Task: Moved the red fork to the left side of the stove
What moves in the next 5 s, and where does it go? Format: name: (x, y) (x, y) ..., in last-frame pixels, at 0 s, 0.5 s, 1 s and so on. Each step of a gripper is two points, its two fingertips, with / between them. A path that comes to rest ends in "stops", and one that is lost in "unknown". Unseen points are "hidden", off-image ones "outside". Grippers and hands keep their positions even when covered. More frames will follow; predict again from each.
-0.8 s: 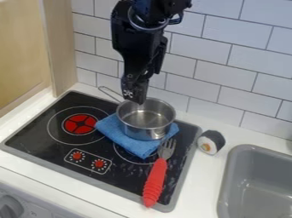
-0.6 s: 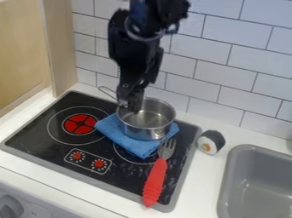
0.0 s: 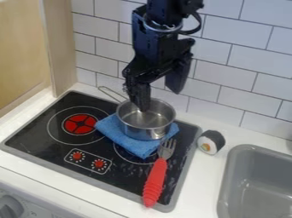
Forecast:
red-handled fork: (158, 174) (158, 174) (158, 174) (158, 174) (158, 174) (161, 175) (162, 175) (177, 171) (201, 154) (188, 109) (130, 73)
black robot gripper: (144, 112)/(177, 94) (141, 124)/(183, 119) (141, 143)/(184, 142) (141, 162)/(184, 166) (140, 178)/(184, 184) (145, 184)/(177, 189) (148, 184)/(174, 187) (162, 179)/(188, 183) (185, 164)/(209, 169) (172, 120)/(196, 124) (115, 80)/(139, 84)

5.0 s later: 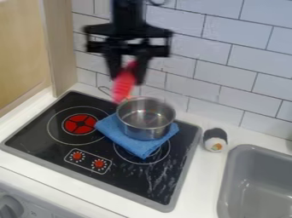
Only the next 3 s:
red-handled fork: (130, 73) (77, 84) (51, 99) (50, 106) (49, 113) (53, 116) (53, 116)
black robot gripper: (115, 80)/(139, 84) (63, 90)/(87, 92) (38, 107)/(59, 110) (37, 114)/(58, 117) (37, 121)/(57, 124) (41, 123)/(60, 125) (34, 124)/(64, 124)

